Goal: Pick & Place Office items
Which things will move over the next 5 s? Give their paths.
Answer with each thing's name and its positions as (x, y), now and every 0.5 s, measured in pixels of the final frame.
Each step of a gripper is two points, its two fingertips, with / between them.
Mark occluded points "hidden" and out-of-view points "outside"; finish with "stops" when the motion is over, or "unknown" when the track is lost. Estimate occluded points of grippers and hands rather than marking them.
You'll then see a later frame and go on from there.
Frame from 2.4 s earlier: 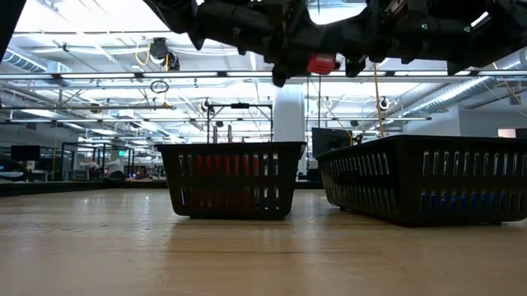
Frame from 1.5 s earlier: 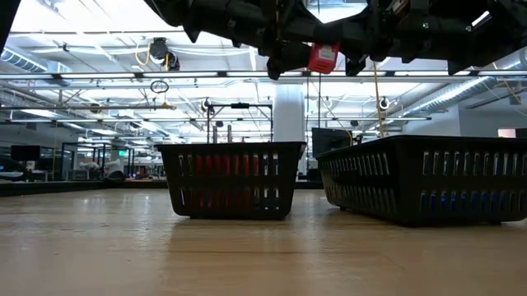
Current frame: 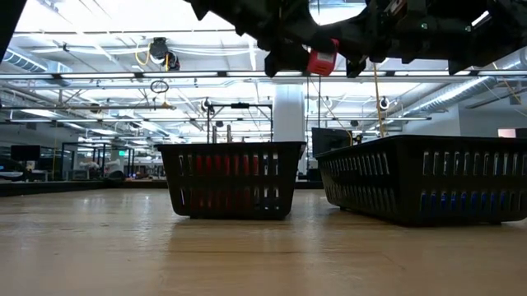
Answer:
red pencil sharpener with white label: (323, 58) (323, 59) (323, 61) (324, 62) (324, 55) (309, 62) (290, 79) (275, 119) (278, 138) (278, 143) (278, 148)
robot's left gripper: (325, 70)/(332, 51) (325, 67)/(333, 49) (324, 64)/(330, 45) (321, 65)/(325, 53) (323, 59)/(327, 48) (312, 57)/(315, 47) (292, 79)/(290, 67) (281, 112)/(277, 104) (284, 131)/(280, 126) (284, 135)/(281, 131) (282, 140)/(282, 132)
robot's right gripper: (315, 41)/(315, 41) (314, 42)/(314, 42) (315, 43)/(315, 43) (315, 44)/(315, 44) (315, 41)/(314, 43) (351, 13)/(343, 27) (361, 19)/(355, 32) stops

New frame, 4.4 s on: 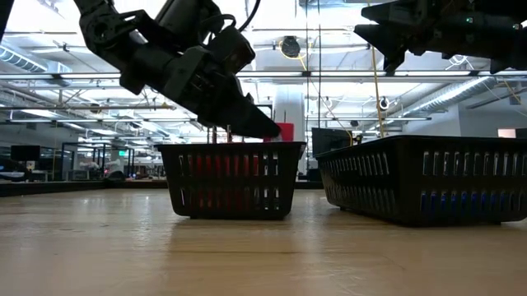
red pencil sharpener with white label: (278, 141) (278, 148) (278, 148) (267, 176) (267, 186) stops
robot's left gripper: (283, 134)/(280, 130) (283, 139)/(282, 132) (282, 140)/(282, 131) (277, 148)/(275, 139) (283, 113)/(282, 100) (272, 51)/(272, 30) (264, 78)/(266, 64) (263, 82)/(264, 69) stops
robot's right gripper: (360, 20)/(354, 33) (360, 21)/(354, 33) (360, 21)/(353, 34) (360, 22)/(353, 34) (358, 31)/(352, 43) (376, 137)/(381, 138) (426, 173)/(441, 172) (430, 181)/(444, 183) (404, 169)/(414, 175) (392, 157)/(396, 164) (397, 155)/(397, 159)

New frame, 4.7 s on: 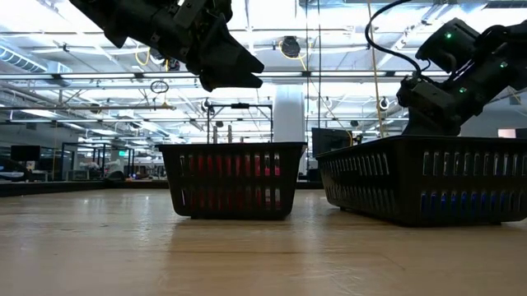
robot's left gripper: (262, 83)/(264, 69) (261, 86)/(262, 73) (261, 86)/(262, 73) (260, 87)/(262, 73) (260, 87)/(262, 74) (260, 88)/(262, 75) (260, 87)/(263, 74) (261, 87)/(263, 74) (263, 82)/(271, 67) (304, 92)/(306, 84) (316, 118)/(321, 115)
robot's right gripper: (393, 158)/(396, 164) (407, 162)/(408, 163) (414, 172)/(414, 172) (429, 188)/(430, 188) (433, 212)/(435, 209) (421, 211)/(422, 207) (407, 207)/(409, 203) (399, 198)/(401, 197) (356, 158)/(355, 158) (327, 152)/(324, 152) (321, 153)/(318, 152)

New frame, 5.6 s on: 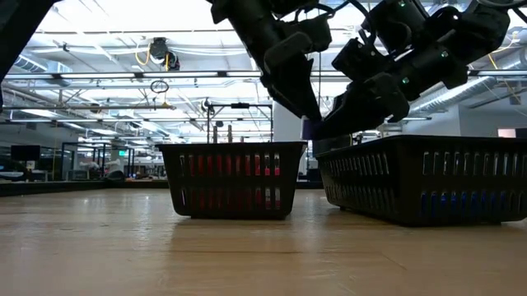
purple binder clip: (313, 128) (315, 132) (305, 118) (280, 109) (270, 139) hidden hidden hidden hidden hidden hidden
robot's left gripper: (313, 122)/(318, 119) (316, 130)/(318, 129) (307, 105)/(309, 103) (285, 107)/(283, 102) (278, 142)/(276, 139) (278, 162)/(276, 160) (279, 162)/(278, 161) (279, 160)/(279, 160) (281, 77)/(284, 57) (252, 67)/(252, 49) (239, 98)/(246, 82)
robot's right gripper: (313, 143)/(311, 142) (315, 146)/(313, 145) (315, 144)/(312, 145) (330, 119)/(327, 122) (335, 110)/(333, 113) (333, 106)/(332, 109) (333, 106)/(332, 110) (333, 106)/(332, 110) (334, 108)/(333, 112) (372, 131)/(376, 129) (426, 175)/(440, 172)

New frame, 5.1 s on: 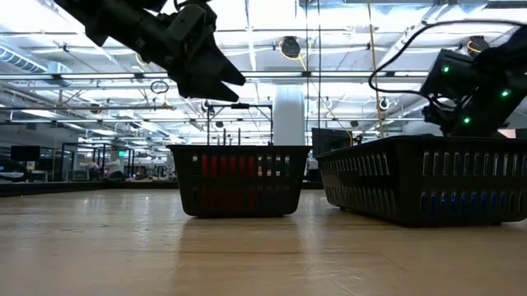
robot's right gripper: (431, 177)/(446, 174) (431, 185)/(447, 183) (421, 189)/(435, 187) (420, 190)/(434, 187) (417, 188)/(430, 186) (414, 187)/(424, 187) (395, 184)/(398, 184) (375, 155)/(379, 156) (393, 162)/(409, 158) (401, 187)/(416, 183) (398, 192)/(409, 189)

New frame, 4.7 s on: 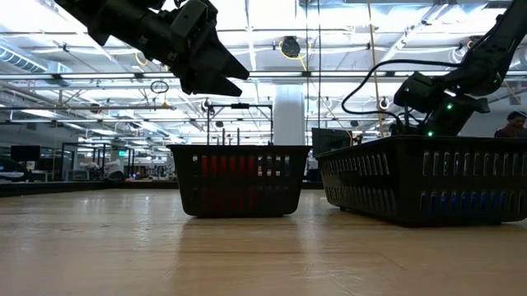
light green binder clip: hidden hidden (348, 153) (331, 120) (326, 114) (326, 116) (326, 117) (327, 118) (328, 122) (324, 106) (308, 70)
robot's left gripper: (243, 92)/(249, 75) (242, 93)/(250, 73) (249, 80)/(259, 54) (272, 99)/(285, 79) (308, 85)/(325, 73) (324, 100)/(341, 85) (329, 98)/(342, 87) (330, 99)/(338, 93) (334, 106)/(340, 102) (336, 98)/(338, 97) (317, 44)/(318, 43)
robot's right gripper: (398, 190)/(413, 186) (398, 192)/(405, 191) (347, 162)/(349, 165) (329, 130)/(327, 135) (324, 124)/(321, 127) (323, 126)/(321, 128) (324, 128)/(322, 130) (324, 127)/(322, 129) (326, 130)/(324, 133) stops

